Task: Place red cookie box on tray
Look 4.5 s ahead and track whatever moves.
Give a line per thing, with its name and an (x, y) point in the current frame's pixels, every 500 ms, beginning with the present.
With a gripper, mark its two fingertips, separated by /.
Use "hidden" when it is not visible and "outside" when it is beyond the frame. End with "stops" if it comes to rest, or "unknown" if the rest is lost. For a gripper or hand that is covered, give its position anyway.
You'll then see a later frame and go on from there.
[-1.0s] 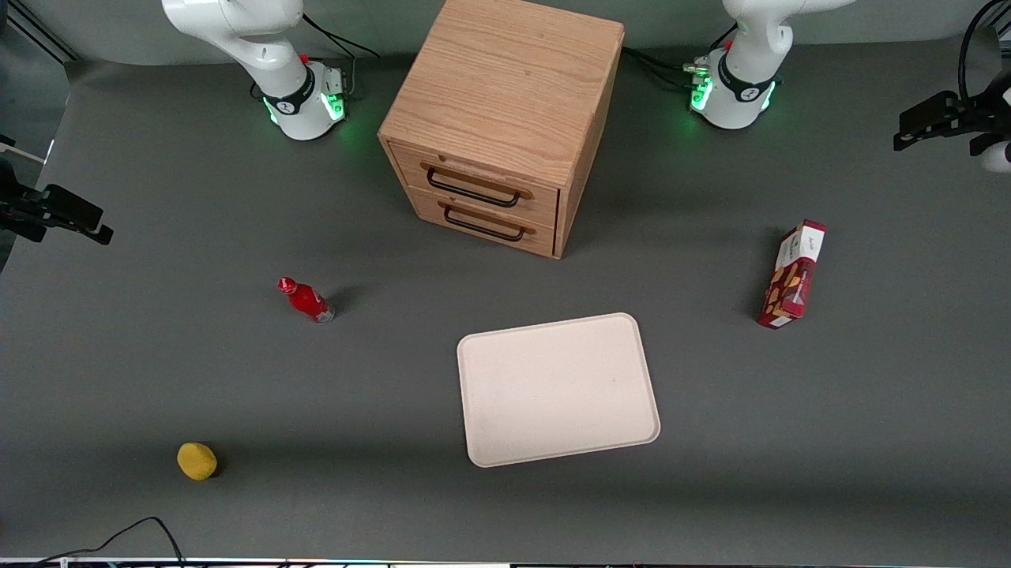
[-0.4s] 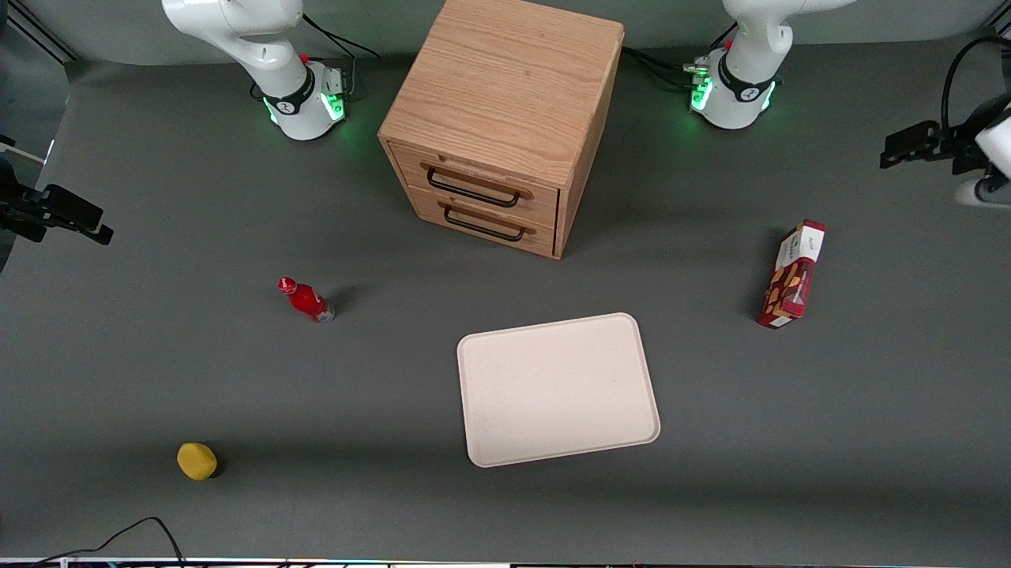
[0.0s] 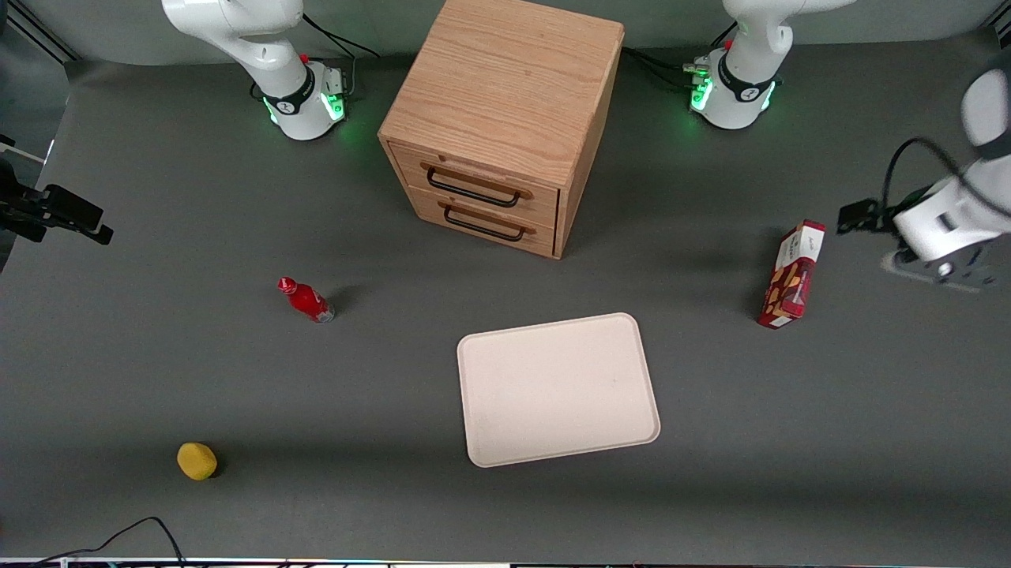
red cookie box: (791, 275) (791, 275) (792, 274) (805, 265) (817, 257) (731, 283) (652, 341) (643, 366) stops
gripper: (843, 229)/(900, 242) (805, 264)/(849, 283) (781, 267)/(817, 281) (795, 278)/(799, 280) (838, 264)/(843, 265) (720, 273)/(726, 272) (649, 357)/(653, 356) (644, 372)/(671, 367) (754, 298)/(810, 295) (886, 178)/(954, 180)

